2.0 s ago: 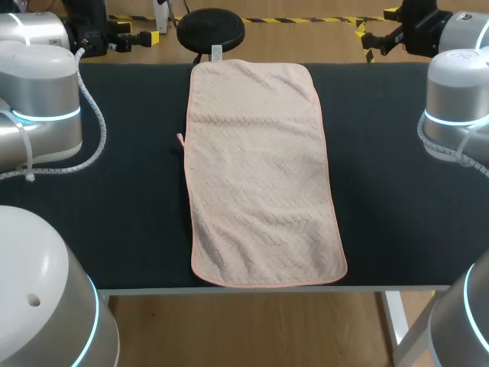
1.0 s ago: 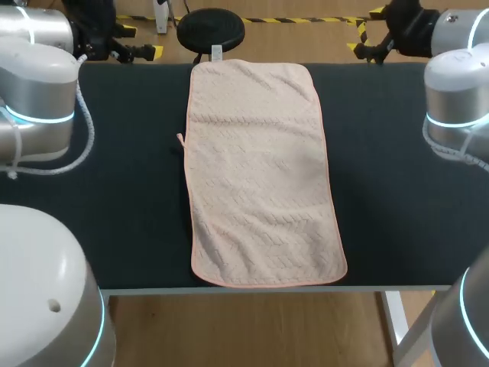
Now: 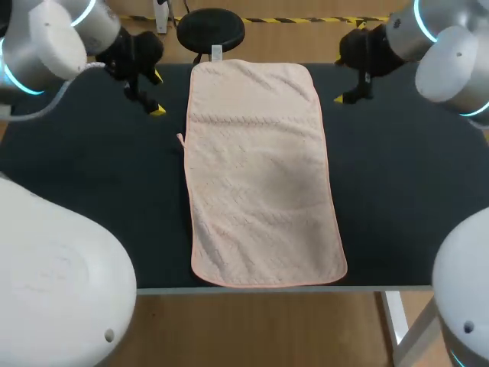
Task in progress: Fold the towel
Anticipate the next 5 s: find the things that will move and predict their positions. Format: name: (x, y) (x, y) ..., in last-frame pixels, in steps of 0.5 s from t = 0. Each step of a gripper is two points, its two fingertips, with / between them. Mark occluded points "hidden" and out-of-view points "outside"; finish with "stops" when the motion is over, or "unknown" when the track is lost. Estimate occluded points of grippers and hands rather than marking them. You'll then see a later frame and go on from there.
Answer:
pink towel: (260, 174) (260, 174) (260, 174) (260, 174) (260, 174) (260, 174) (260, 174) (260, 174) (260, 174) (259, 172) (258, 162)
robot's left gripper: (161, 84)/(164, 111) (170, 92)/(173, 117) (177, 102)/(180, 126) (184, 116)/(182, 141) (191, 114)/(188, 140) (197, 117)/(193, 143) (198, 122)/(195, 147) (197, 125)/(194, 145) (195, 138)/(195, 139) (194, 134)/(194, 134) (193, 107)/(193, 107)
robot's right gripper: (335, 101)/(335, 68) (321, 120)/(321, 89) (317, 134)/(317, 106) (318, 142)/(316, 116) (318, 145)/(314, 120) (320, 146)/(315, 123) (320, 148)/(314, 125) (320, 148)/(315, 125) (317, 146)/(315, 127) (316, 137)/(315, 135) (319, 114)/(319, 113)

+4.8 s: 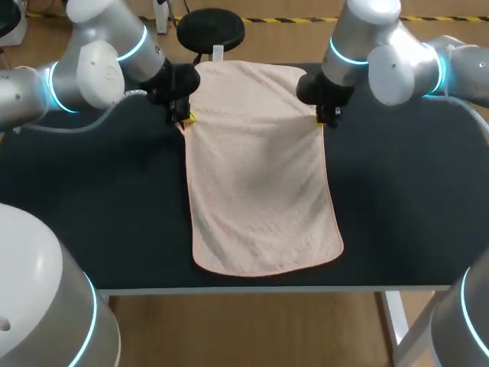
pink towel: (258, 168) (257, 154) (254, 107) (251, 60) (243, 32) (241, 47) (241, 66) (241, 84) (243, 96) (246, 97) (247, 99)
robot's left gripper: (194, 121)/(194, 121) (188, 79)/(188, 79) (173, 20)/(173, 20) outside outside (163, 5)/(163, 5) (156, 52)/(156, 52) (160, 70)/(160, 70) (164, 58)/(164, 58) (165, 58)/(165, 58) (161, 53)/(171, 67)
robot's right gripper: (317, 126)/(317, 125) (321, 85)/(321, 84) (329, 17)/(329, 16) outside outside (318, 7)/(318, 5) (321, 50)/(322, 48) (317, 68)/(317, 67) (312, 63)/(312, 62) (306, 60)/(306, 59) (309, 73)/(311, 54)

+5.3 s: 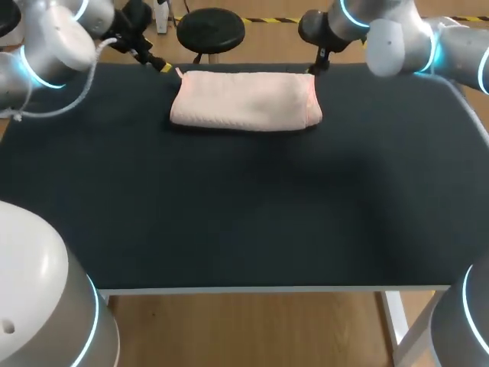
robot's left gripper: (154, 48)/(170, 66) (142, 51)/(145, 74) (131, 50)/(122, 77) stops
robot's right gripper: (308, 73)/(315, 45) (313, 73)/(322, 45) (311, 73)/(321, 45) (319, 75)/(325, 44) (312, 72)/(320, 43) (293, 61)/(313, 42) (298, 63)/(321, 60) (302, 77)/(318, 87) (306, 84)/(321, 96) (310, 91)/(326, 103) (304, 92)/(321, 104)

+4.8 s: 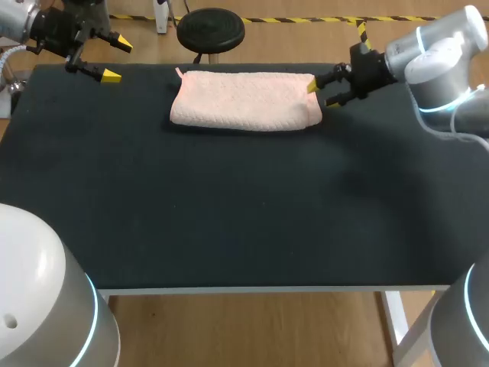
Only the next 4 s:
pink towel: (247, 101) (247, 101) (247, 101) (247, 101) (247, 101) (246, 101) (238, 100) (226, 99) (214, 99)
robot's right gripper: (307, 92)/(323, 104) (303, 91)/(320, 104) (296, 90)/(314, 103) (292, 88)/(308, 104) (288, 88)/(302, 105) (282, 92)/(294, 104) (277, 87)/(279, 87) (232, 78)/(233, 78) (185, 75)/(193, 75)

